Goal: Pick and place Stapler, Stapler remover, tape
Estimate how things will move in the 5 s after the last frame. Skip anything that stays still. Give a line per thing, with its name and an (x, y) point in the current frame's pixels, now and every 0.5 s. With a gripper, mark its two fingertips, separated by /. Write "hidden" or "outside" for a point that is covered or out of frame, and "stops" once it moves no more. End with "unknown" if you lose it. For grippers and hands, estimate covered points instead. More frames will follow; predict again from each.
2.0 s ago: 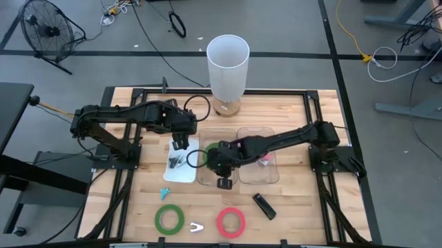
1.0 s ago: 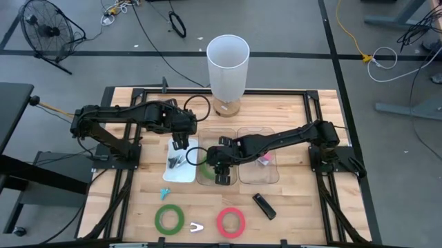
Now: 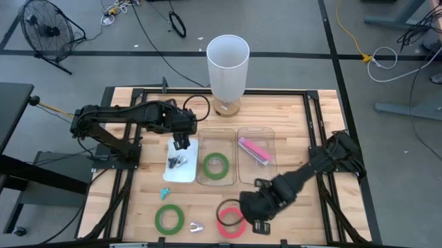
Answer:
black stapler: hidden (264, 206) hidden hidden hidden hidden hidden hidden hidden (258, 164) (257, 166)
robot's right gripper: (254, 215)/(254, 209) (269, 218)/(272, 210) (269, 219)/(273, 207) (267, 217)/(271, 207) (270, 218)/(271, 213) (272, 215)/(273, 209) (262, 192)/(263, 186) (260, 169)/(261, 164) (263, 160)/(265, 155) (262, 165)/(264, 161) (260, 169)/(261, 165)

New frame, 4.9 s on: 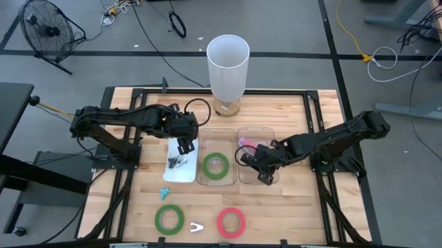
teal staple remover: (164, 193) (164, 193) (164, 193) (164, 193) (164, 193) hidden (164, 193) (164, 193) (175, 200) (180, 199) (184, 198)
robot's left gripper: (187, 124)/(191, 134) (188, 123)/(192, 134) (188, 123)/(192, 134) (188, 123)/(193, 134) (190, 142)/(193, 153) (168, 183)/(171, 192) (155, 184)/(160, 190) (160, 189)/(165, 195) (160, 193)/(166, 199) (168, 194)/(172, 201) (177, 190)/(182, 197)

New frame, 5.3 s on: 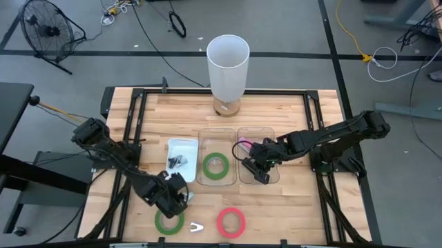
white plastic tray: (182, 160) (182, 158) (180, 157) (168, 154) (168, 154) (168, 154) (169, 155) (171, 155) (175, 153) (177, 154) (179, 153)
black metal staple remover: (177, 162) (178, 160) (175, 160) (164, 161) (164, 161) (164, 161) hidden hidden hidden hidden hidden
robot's left gripper: (180, 189)/(184, 196) (181, 190)/(185, 197) (183, 194)/(184, 196) (187, 200)/(187, 201) (185, 186)/(185, 188) (170, 162)/(171, 163) (161, 150)/(162, 151) (162, 143)/(163, 144) (178, 147)/(179, 148) (179, 145)/(180, 146) (176, 139)/(178, 140)

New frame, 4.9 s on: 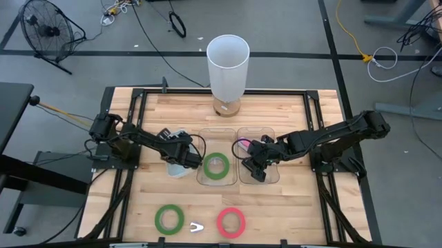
robot's left gripper: (176, 140)/(177, 141) (184, 141)/(185, 142) (188, 150)/(189, 152) (189, 154)/(190, 156) (179, 149)/(182, 154) (185, 168)/(187, 174) (166, 206)/(168, 213) (163, 210)/(165, 217) (162, 205)/(164, 212) stops

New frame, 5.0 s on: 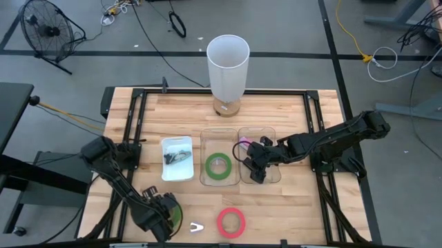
green tape roll: (167, 218) (168, 218) (170, 218) (181, 204) (192, 190) (202, 178) (212, 167) (219, 158) stops
robot's left gripper: (161, 204)/(164, 211) (164, 204)/(167, 212) (167, 205)/(169, 210) (170, 207)/(171, 211) (184, 186)/(185, 190) (207, 149)/(208, 154) (221, 138)/(222, 142) (216, 146)/(217, 149) (216, 145)/(219, 154) (211, 164)/(213, 171) (194, 205)/(194, 215)

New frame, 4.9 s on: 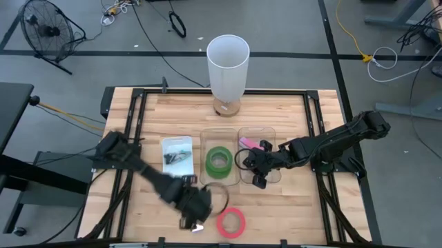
white staple remover: (197, 227) (197, 227) (197, 227) (197, 227) (197, 227) (197, 222) (196, 209) (196, 196) hidden hidden hidden
robot's left gripper: (195, 200)/(195, 209) (192, 220)/(191, 231) (191, 218)/(191, 227) (192, 218)/(191, 227) (194, 217)/(194, 226) (196, 222)/(196, 224) (197, 214)/(197, 217) (188, 190)/(189, 193) (190, 167)/(191, 170) (167, 146)/(169, 148) (165, 146)/(167, 149)

